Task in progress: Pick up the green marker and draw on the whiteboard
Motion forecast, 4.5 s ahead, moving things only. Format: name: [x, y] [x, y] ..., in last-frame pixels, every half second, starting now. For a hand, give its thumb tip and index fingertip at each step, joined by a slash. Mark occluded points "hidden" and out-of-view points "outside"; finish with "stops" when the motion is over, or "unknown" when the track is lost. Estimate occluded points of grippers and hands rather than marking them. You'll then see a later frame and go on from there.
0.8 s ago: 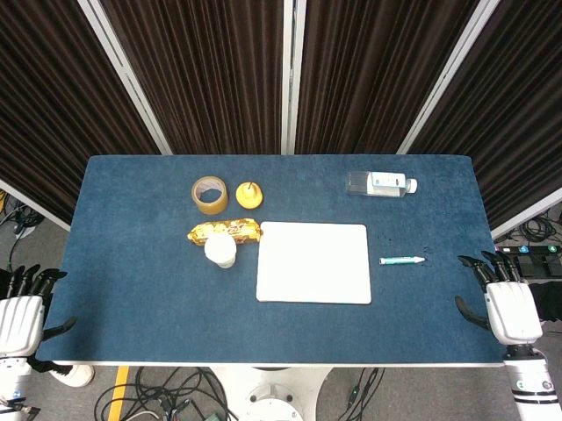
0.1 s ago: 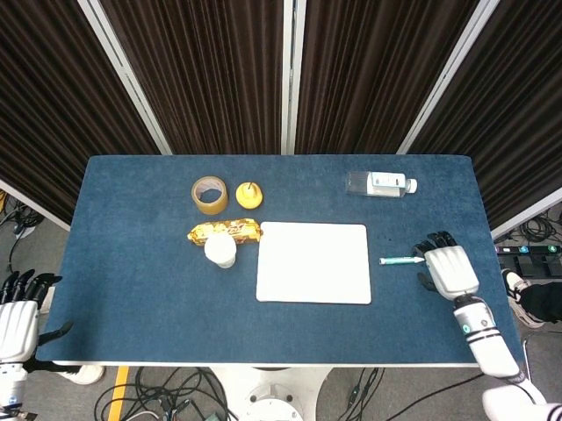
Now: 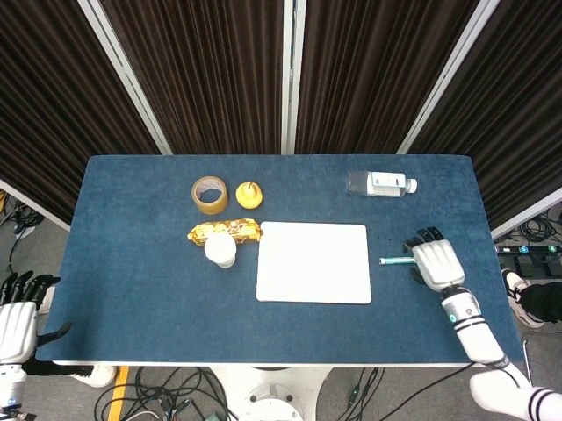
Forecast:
green marker: [402, 261] [402, 261] [401, 261] [354, 249] [318, 241] [304, 242] [295, 250] [292, 254] [299, 258] [342, 252]
right robot hand: [412, 269]/[404, 246] [402, 267]/[394, 246] [393, 265]/[385, 246] [348, 250]/[347, 237] [314, 239]/[317, 230] [300, 240]/[304, 231] [290, 248]/[294, 240] [287, 253]/[290, 245] [292, 259]/[295, 249] [333, 252]/[335, 243]

